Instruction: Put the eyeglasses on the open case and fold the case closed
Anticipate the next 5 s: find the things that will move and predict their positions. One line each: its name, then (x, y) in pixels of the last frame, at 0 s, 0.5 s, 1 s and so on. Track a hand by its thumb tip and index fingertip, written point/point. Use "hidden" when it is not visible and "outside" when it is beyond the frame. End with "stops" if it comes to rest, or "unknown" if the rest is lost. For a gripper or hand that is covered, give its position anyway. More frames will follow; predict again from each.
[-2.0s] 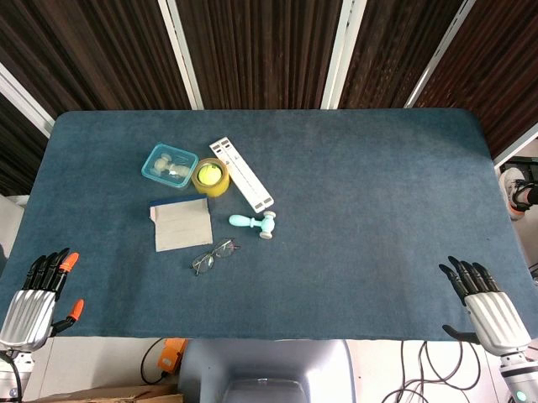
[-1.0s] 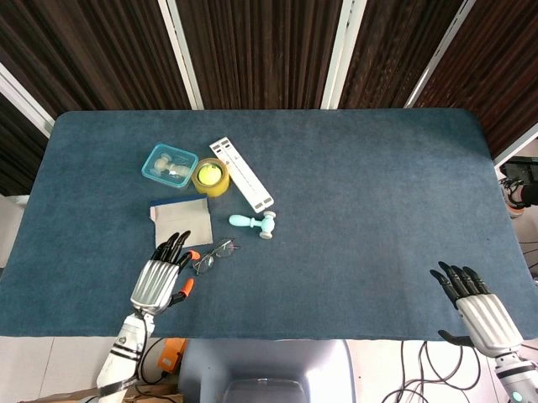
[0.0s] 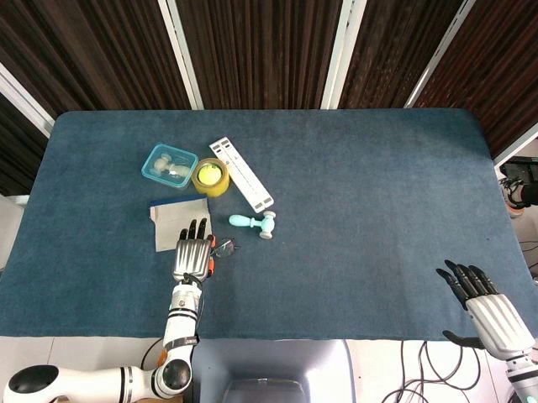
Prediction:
thin-framed eyeglasses: (214, 256) (214, 256) (218, 256) (223, 264) (220, 261) (212, 248) (199, 233) (183, 221) (178, 214) stops
left robot hand: (211, 261)/(214, 238) (213, 259)/(214, 236) (218, 263)/(218, 241) (225, 269)/(226, 250) (221, 263)/(222, 248) (214, 250)/(215, 236) (201, 233)/(202, 219) (183, 221)/(183, 207) (177, 214)/(176, 200) (186, 219)/(186, 200) (208, 235)/(209, 207)
right robot hand: (443, 332)/(436, 269) (447, 331)/(442, 267) (450, 329)/(447, 265) (451, 329)/(448, 265) (451, 329)/(449, 265) (452, 328)/(449, 265) (454, 327)/(452, 263) stops

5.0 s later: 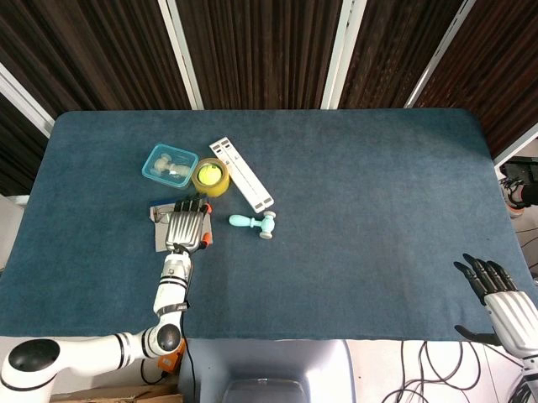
thin-framed eyeglasses: (178, 213) (178, 213) (178, 213) (178, 213) (177, 213) (174, 208) (174, 209) (176, 212) (185, 222) (185, 233) hidden
blue folding glasses case with grey lining: (181, 222) (181, 222) (181, 222) (180, 222) (179, 222) (177, 212) (177, 208) (178, 214) (185, 225) (185, 233) (182, 232)
left robot hand: (208, 235)/(209, 207) (198, 247)/(200, 218) (192, 248)/(195, 219) (189, 246)/(191, 221) (187, 243)/(189, 222) (182, 231)/(185, 211) (175, 227)/(177, 207) (177, 229)/(177, 209) (182, 235)/(184, 221) (177, 236)/(179, 223) (176, 230)/(178, 217)

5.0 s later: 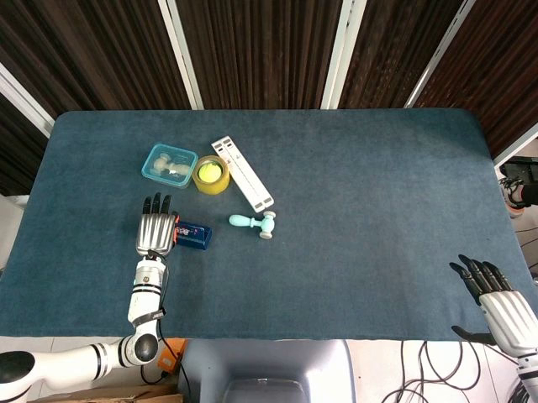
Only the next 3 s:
left robot hand: (176, 230)/(178, 217) (178, 230)/(181, 213) (182, 226)/(185, 206) (186, 231)/(192, 199) (180, 244)/(190, 207) (179, 247)/(188, 216) (181, 244)/(192, 211)

